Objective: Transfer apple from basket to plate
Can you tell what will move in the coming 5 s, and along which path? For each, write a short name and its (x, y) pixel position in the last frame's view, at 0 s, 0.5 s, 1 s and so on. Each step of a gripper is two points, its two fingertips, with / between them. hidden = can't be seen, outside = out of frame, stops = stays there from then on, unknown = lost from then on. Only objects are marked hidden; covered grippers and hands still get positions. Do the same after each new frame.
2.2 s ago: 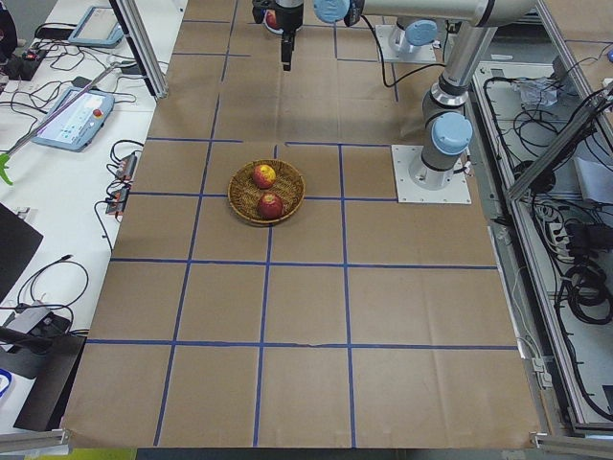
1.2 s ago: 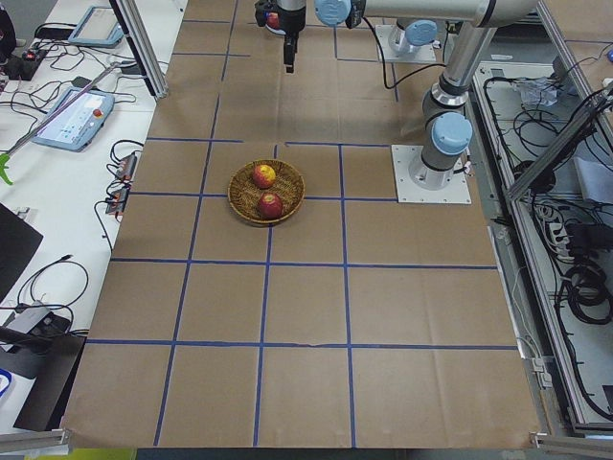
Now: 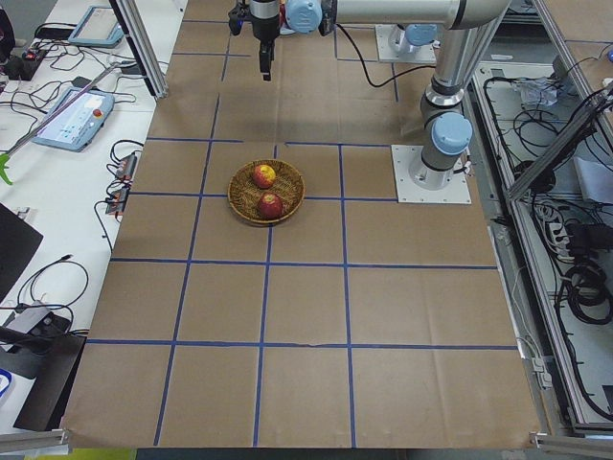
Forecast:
red-yellow apple: (263, 176) (263, 176) (263, 176) (263, 176) (263, 176) (263, 176) (263, 176) (263, 176) (262, 176) (259, 166) (262, 135)
robot's left gripper: (268, 80)/(271, 61) (258, 106)/(262, 87) (256, 143)/(265, 123) (248, 173)/(261, 154) (254, 179)/(266, 160) (257, 183)/(269, 164) (262, 187)/(273, 167) (262, 188)/(273, 169) (262, 188)/(272, 172) (259, 179)/(266, 169) (258, 143)/(264, 133)

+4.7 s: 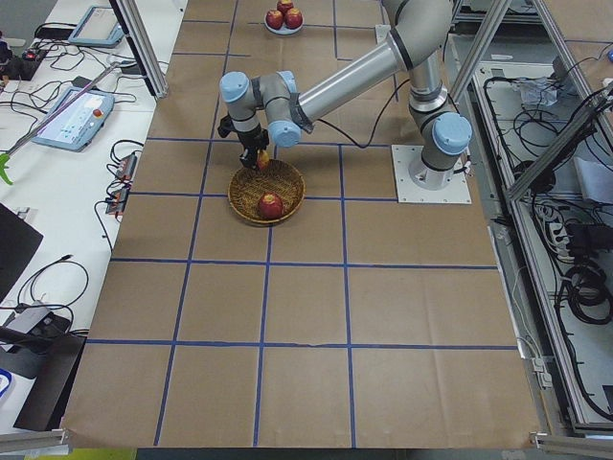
red-yellow apple: (258, 160) (264, 122) (271, 91) (278, 83) (280, 83) (280, 84) stops
robot's left gripper: (257, 171)/(264, 160) (262, 129)/(267, 119) (274, 98)/(276, 89) (281, 90)/(282, 82) (282, 92)/(283, 84) (280, 92)/(281, 84) (283, 95)/(284, 87) (283, 97)/(285, 88) (281, 94)/(284, 80) (277, 75)/(280, 59) (286, 67)/(292, 49)

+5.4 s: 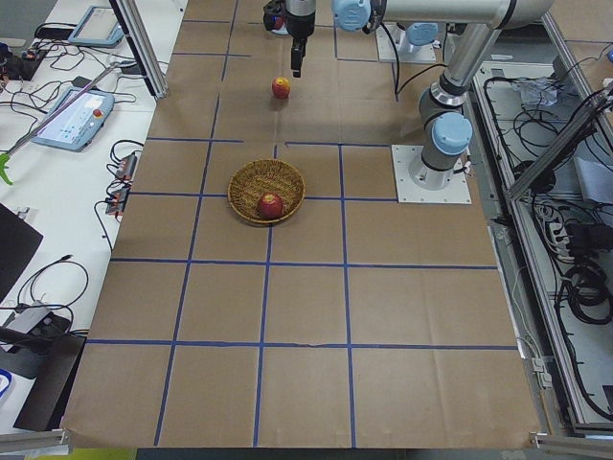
red-yellow apple: (281, 88) (281, 88) (281, 88) (281, 88) (281, 88) (281, 88) (277, 80) (273, 69) (269, 58) hidden hidden
robot's left gripper: (297, 78)/(302, 58) (297, 71)/(301, 51) (301, 69)/(305, 48) (307, 64)/(309, 44) stops
robot's right gripper: outside (271, 21)/(273, 7) (265, 56)/(269, 40) (266, 77)/(269, 61) (273, 89)/(275, 73) (279, 96)/(281, 81) (280, 97)/(281, 85) (277, 94)/(278, 86) (267, 68)/(268, 60) (267, 7)/outside outside

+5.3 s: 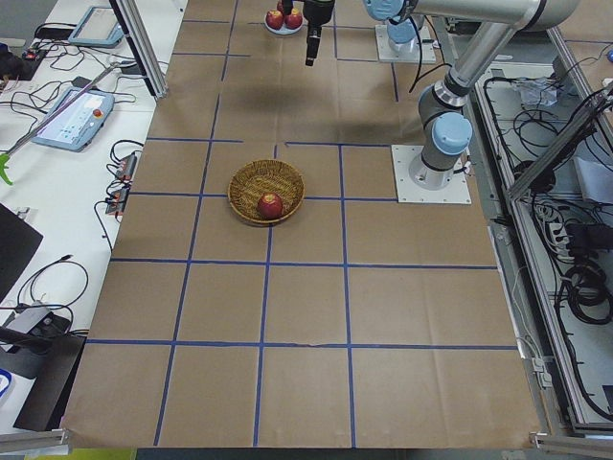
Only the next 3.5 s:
robot's right gripper: outside (280, 8)/(280, 2) (282, 10)/(282, 4) (282, 4)/outside outside outside outside outside

